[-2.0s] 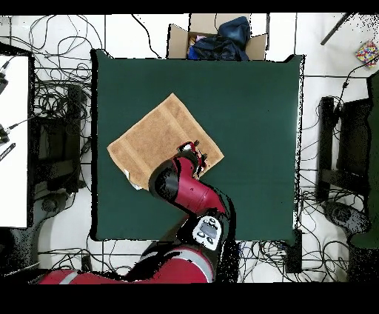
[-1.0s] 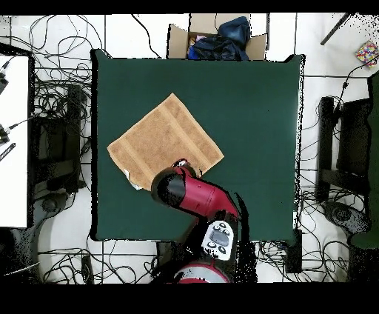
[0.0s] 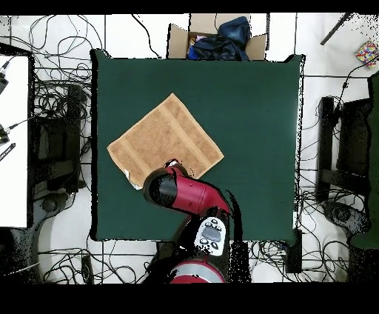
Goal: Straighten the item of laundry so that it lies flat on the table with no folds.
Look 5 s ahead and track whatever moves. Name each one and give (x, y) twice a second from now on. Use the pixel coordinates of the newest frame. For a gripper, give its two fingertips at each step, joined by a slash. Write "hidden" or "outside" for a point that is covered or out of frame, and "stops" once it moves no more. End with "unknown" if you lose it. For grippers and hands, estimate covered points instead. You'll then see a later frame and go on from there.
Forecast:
gripper: (183, 166)/(190, 174) (182, 166)/(190, 174) (178, 164)/(186, 172) (178, 164)/(185, 171) (178, 162)/(185, 169) (169, 163)/(177, 170) (147, 171)/(155, 177) (147, 170)/(155, 176) (151, 171)/(159, 177) (146, 168)/(152, 177) (142, 170)/(146, 179)

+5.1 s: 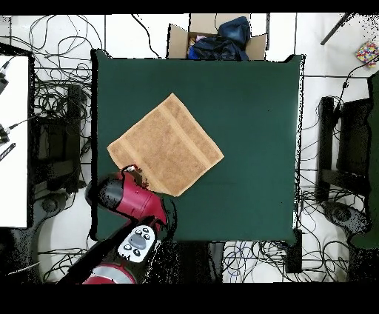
gripper: (142, 172)/(147, 181) (149, 180)/(154, 189) (166, 176)/(170, 185) (166, 177)/(170, 186) (157, 182)/(161, 191) (151, 186)/(155, 195) (154, 186)/(159, 195) (154, 186)/(158, 195) (154, 187)/(154, 187) (154, 187)/(154, 187) (160, 193)/(160, 193)

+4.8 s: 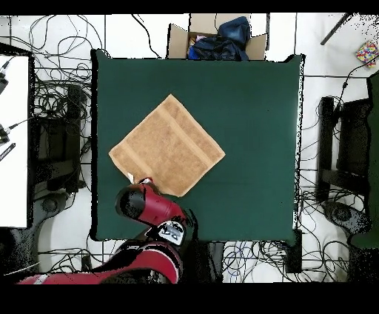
tan towel: (166, 151) (166, 162) (168, 165) (171, 162) (172, 161) (172, 161) (171, 163) stops
gripper: (158, 189)/(158, 189) (160, 203)/(160, 203) (168, 200)/(168, 200) (185, 186)/(185, 186) (184, 183)/(184, 183) (181, 178)/(186, 185) (171, 168)/(177, 176) (168, 156)/(175, 165) (171, 125)/(178, 132) (175, 124)/(182, 131) (181, 130)/(188, 137)

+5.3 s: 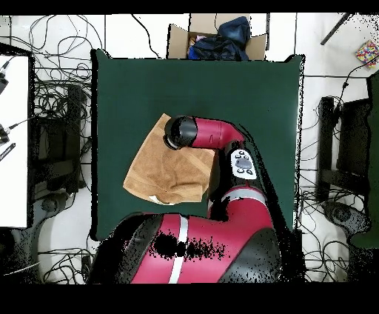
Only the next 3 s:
tan towel: (172, 165) (172, 165) (172, 165) (172, 165) (172, 165) (173, 162) (176, 153)
gripper: (181, 129)/(188, 136) (182, 135)/(190, 141) (185, 141)/(193, 147) (185, 149)/(193, 154) (185, 148)/(194, 151) (187, 144)/(196, 146) (191, 132)/(200, 135)

